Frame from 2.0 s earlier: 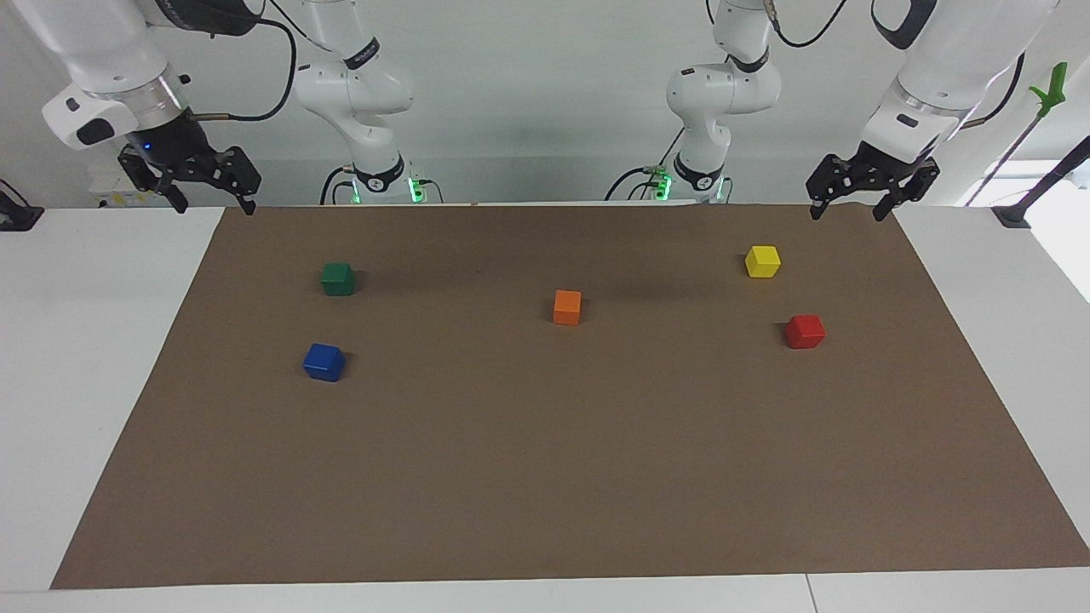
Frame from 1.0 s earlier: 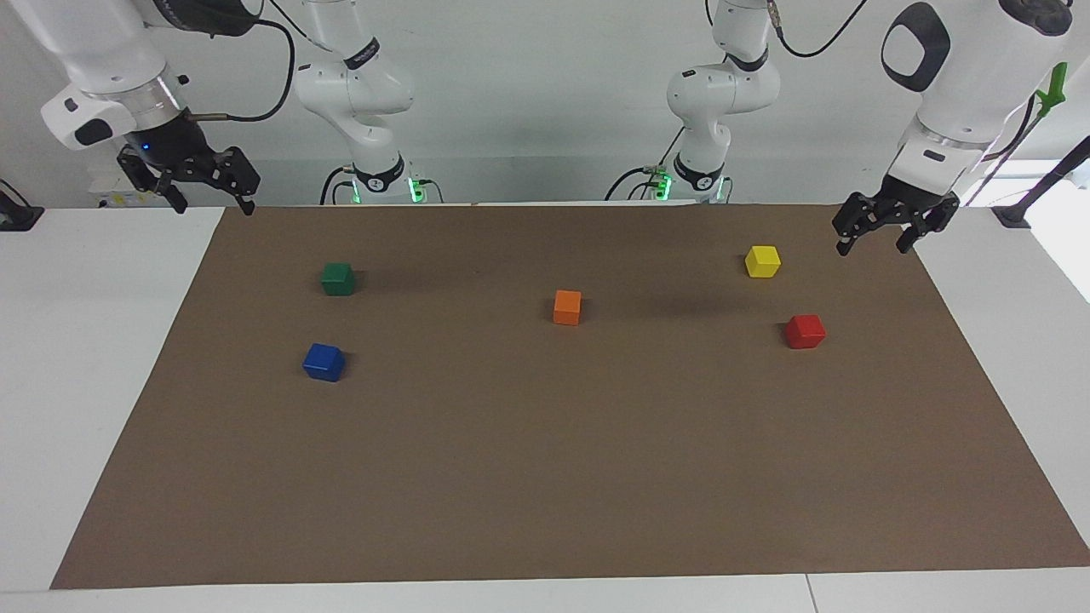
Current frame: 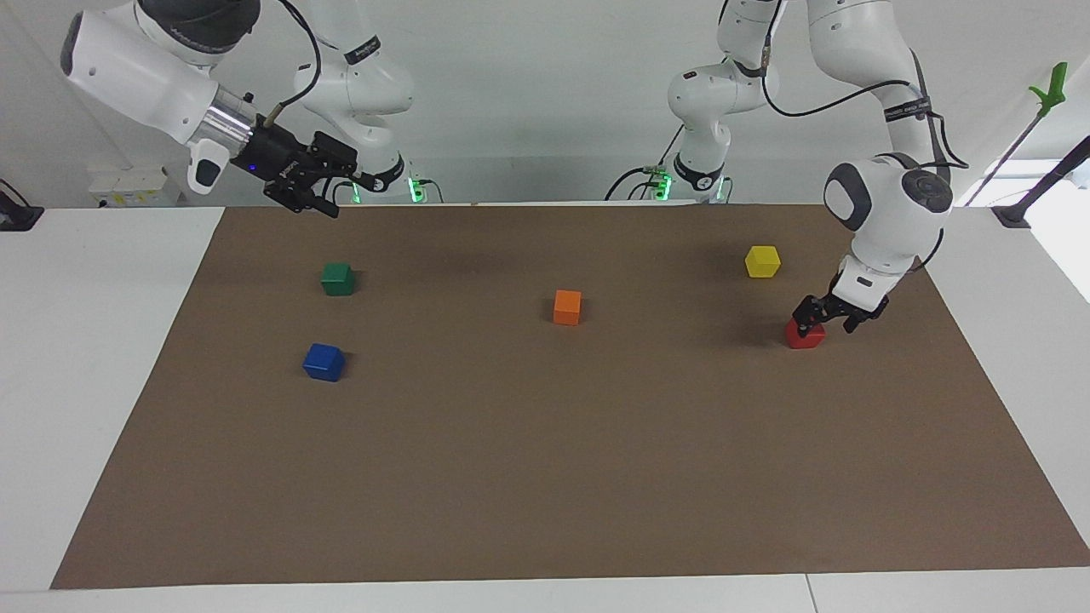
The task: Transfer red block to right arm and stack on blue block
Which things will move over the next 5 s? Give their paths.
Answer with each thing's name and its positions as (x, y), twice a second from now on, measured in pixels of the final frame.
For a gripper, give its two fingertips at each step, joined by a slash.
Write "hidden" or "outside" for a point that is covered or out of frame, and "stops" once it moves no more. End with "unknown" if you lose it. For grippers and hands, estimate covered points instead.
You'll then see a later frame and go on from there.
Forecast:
red block: (806, 330) (806, 330) (806, 330) (760, 294) (653, 197) (581, 162) (557, 157) (548, 152) stops
robot's left gripper: (805, 336)/(848, 331) (795, 335)/(838, 330) (788, 336)/(826, 332) (763, 320)/(784, 311) (640, 189)/(656, 174) (568, 180)/(569, 161) (551, 174)/(552, 153) (547, 168)/(544, 146) stops
robot's right gripper: (339, 212)/(372, 187) (388, 220)/(401, 183) (426, 208)/(422, 167) (450, 206)/(431, 165) (478, 205)/(448, 173) (508, 188)/(471, 161) (526, 182)/(488, 155) (538, 179)/(499, 151) (560, 169)/(521, 142) (560, 160)/(533, 142) (560, 157)/(536, 140)

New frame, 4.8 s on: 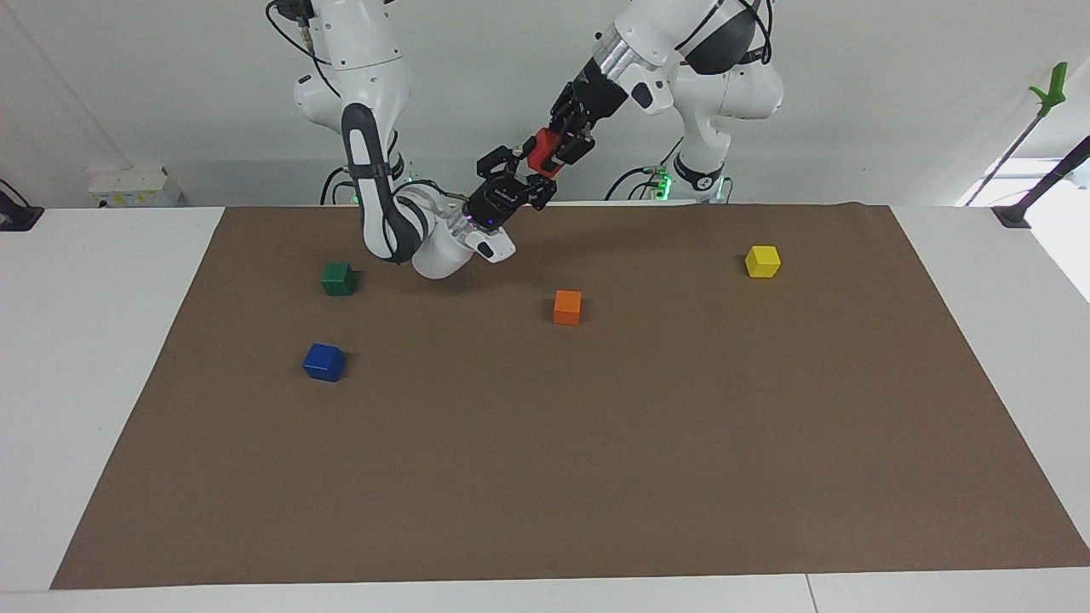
red block: (545, 152) (545, 152) (548, 159) (546, 164) (513, 194) (460, 232) (369, 269) (319, 304) (305, 336) (307, 343) (312, 347)
robot's left gripper: (544, 168)/(541, 147) (541, 167)/(538, 135) (609, 181)/(605, 150) (763, 248)/(763, 222) (836, 280)/(862, 252) (841, 248)/(887, 224) (812, 261)/(860, 239) (826, 216)/(878, 203) stops
robot's right gripper: (560, 157)/(536, 141) (559, 157)/(535, 141) (561, 163)/(538, 146) (560, 174)/(542, 153) (526, 202)/(527, 180) (454, 237)/(473, 222) (352, 266)/(380, 262) (301, 302)/(331, 304) (290, 332)/(319, 338) (297, 336)/(324, 343) (299, 340)/(326, 347)

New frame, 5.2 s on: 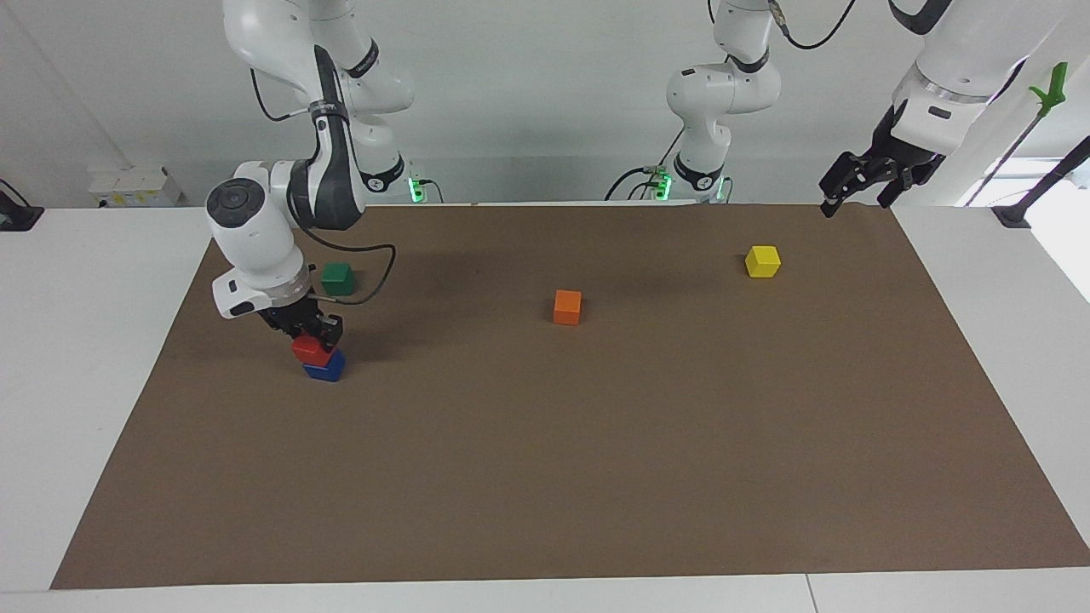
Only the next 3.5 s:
robot's right gripper: (301, 341)/(328, 349) (304, 345)/(330, 352) (301, 343)/(334, 353) (292, 337)/(336, 349) (248, 299)/(302, 305) (221, 219)/(282, 222) (197, 204)/(260, 207) (193, 204)/(255, 208)

